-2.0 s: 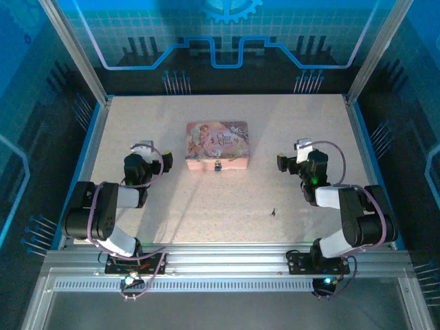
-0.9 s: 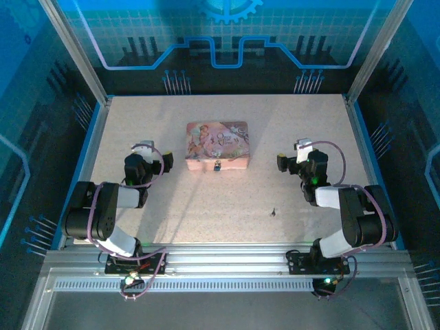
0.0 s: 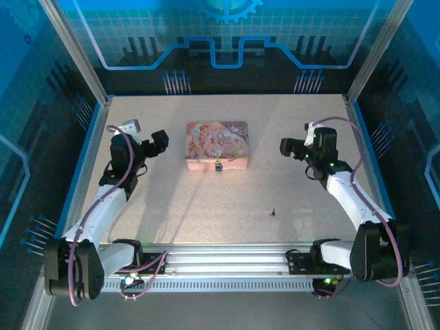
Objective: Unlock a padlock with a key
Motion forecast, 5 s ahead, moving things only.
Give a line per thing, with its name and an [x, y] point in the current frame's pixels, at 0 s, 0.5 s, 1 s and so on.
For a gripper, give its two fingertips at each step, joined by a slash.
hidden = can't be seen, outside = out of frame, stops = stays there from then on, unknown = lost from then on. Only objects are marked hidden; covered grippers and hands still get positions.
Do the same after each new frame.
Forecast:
robot's left gripper: [138, 137]/[161, 131] [175, 158]/[194, 152] [204, 179]/[222, 174] [206, 177]/[224, 173] [206, 177]/[224, 173] [206, 177]/[224, 173] [206, 177]/[224, 173] [206, 177]/[224, 173] [205, 177]/[221, 167] [216, 180]/[226, 163] [223, 185]/[223, 165]
robot's right gripper: [288, 140]/[312, 144] [269, 183]/[287, 186] [271, 208]/[284, 213] [272, 208]/[281, 213] [271, 209]/[279, 213] [272, 211]/[277, 214] [273, 212]/[277, 214] [273, 211]/[274, 211] [273, 203]/[273, 203] [265, 185]/[265, 185] [241, 173]/[241, 173]

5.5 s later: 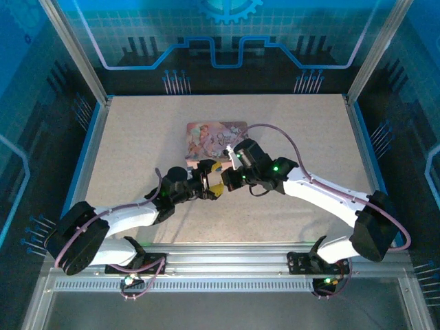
small metal key: hidden hidden hidden hidden hidden hidden [220, 162] [224, 154] [228, 149] stops
robot's left gripper: [223, 181]/[220, 163] [221, 180]/[218, 164] [220, 178]/[218, 165] [220, 176]/[218, 169] [219, 174]/[218, 171] [219, 173]/[219, 172] [218, 166]/[218, 166] [223, 141]/[223, 141] [228, 139]/[228, 139] stops
robot's right gripper: [224, 175]/[225, 175] [223, 173]/[223, 173] [222, 173]/[223, 173] [223, 173]/[223, 173] [223, 173]/[223, 173] [223, 173]/[223, 173] [228, 172]/[231, 172] [234, 158]/[239, 158] [234, 150]/[235, 149] [231, 147]/[232, 146] [229, 147]/[229, 146]

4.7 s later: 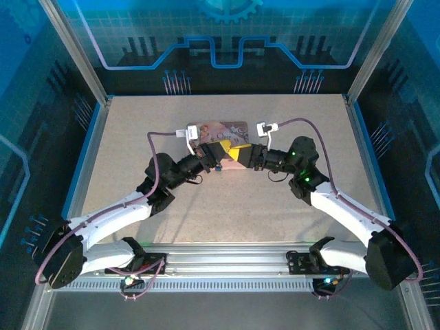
small metal key: [229, 149] [229, 149] [229, 152] [233, 159] [243, 167] [252, 175] [267, 183] [272, 185] [274, 187] stops
pink illustrated tin box: [217, 146] [217, 146] [217, 146] [217, 146] [217, 146] [217, 146] [217, 146] [217, 146] [218, 146] [223, 149] [228, 153]
robot's left gripper: [228, 139]/[228, 139] [228, 139]/[228, 139] [228, 141]/[228, 141] [228, 146]/[228, 146] [219, 143]/[227, 144] [215, 136]/[232, 137] [221, 138]/[244, 142] [232, 138]/[254, 144] [237, 143]/[259, 148] [240, 148]/[261, 154] [245, 160]/[267, 166]
robot's right gripper: [231, 147]/[232, 147] [229, 147]/[229, 146] [230, 149]/[230, 149] [234, 153]/[234, 153] [240, 158]/[241, 158] [257, 174]/[257, 174] [272, 184]/[273, 184] [277, 187]/[278, 187] [279, 189]/[279, 189] [282, 189]/[282, 189] [284, 191]/[284, 191]

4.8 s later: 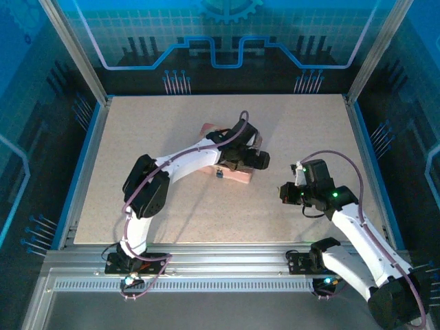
small metal key: [278, 189] [272, 184] [266, 179] [255, 169] [243, 157] [237, 154] stops
robot's left gripper: [243, 156]/[265, 162] [247, 162]/[269, 168] [237, 141]/[260, 146] [199, 142]/[221, 148] [189, 165]/[210, 171] [189, 168]/[210, 174] [191, 169]/[211, 175] [200, 169]/[219, 177] [210, 173]/[226, 180] [212, 175]/[226, 179] [217, 173]/[228, 176]
robot's right gripper: [283, 190]/[283, 190] [284, 191]/[284, 192] [280, 191]/[280, 191] [258, 166]/[259, 166] [244, 155]/[244, 155] [239, 153]/[240, 153] stops

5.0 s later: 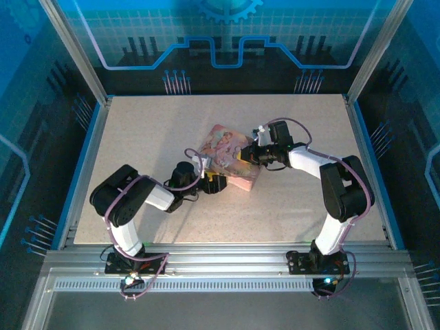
small metal key: [236, 155] [236, 155] [236, 155] [236, 155] [236, 157] [243, 156] [239, 179] [237, 185] [238, 182] stops
small blue padlock: hidden hidden hidden hidden hidden [225, 173] [229, 173] [234, 168] stops
pink illustrated tin box: [233, 157] [233, 157] [233, 157] [233, 158] [234, 158] [235, 157] [237, 156] [239, 154] stops
robot's left gripper: [217, 173]/[228, 176] [220, 175]/[229, 178] [223, 176]/[230, 178] [223, 176]/[229, 177] [224, 178]/[229, 179] [226, 174]/[231, 174] [228, 175]/[233, 175] [232, 171]/[237, 170] stops
robot's right gripper: [240, 156]/[240, 156] [240, 156]/[240, 156] [240, 156]/[240, 156] [240, 156]/[240, 156] [240, 157]/[240, 157] [248, 157]/[248, 157] [243, 180]/[244, 179] [241, 184]/[241, 184] [243, 183]/[243, 183] stops

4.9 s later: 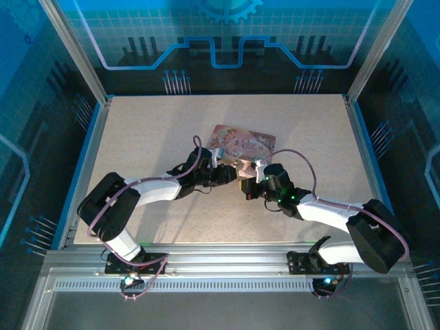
small metal key: [239, 179] [239, 178] [239, 176] [240, 175] [239, 173] [239, 172] [239, 171] [239, 171] [238, 168] [238, 172] [236, 176]
small blue padlock: [235, 168] [235, 168] [236, 166] [236, 165] [236, 163] [236, 161] [236, 161] [236, 161] [235, 159] [236, 162] [234, 168]
pink illustrated tin box: [240, 152] [240, 151] [240, 150] [241, 149] [241, 147] [241, 146] [241, 145] [242, 145] [242, 143] [242, 143] [240, 146]
robot's left gripper: [234, 173]/[238, 172] [235, 172]/[239, 171] [235, 171]/[239, 170] [236, 169]/[240, 168] [236, 166]/[240, 164] [236, 165]/[240, 164] [236, 165]/[241, 163] [238, 166]/[242, 165] [237, 164]/[241, 162] [236, 166]/[241, 163] [230, 176]/[238, 172]
robot's right gripper: [243, 179]/[243, 179] [242, 179]/[243, 178] [243, 177]/[243, 177] [243, 174]/[244, 174] [244, 171]/[244, 171] [243, 170]/[244, 170] [244, 169]/[244, 169] [243, 168]/[243, 168] [242, 165]/[242, 165] [242, 167]/[242, 167] [239, 176]/[240, 176]

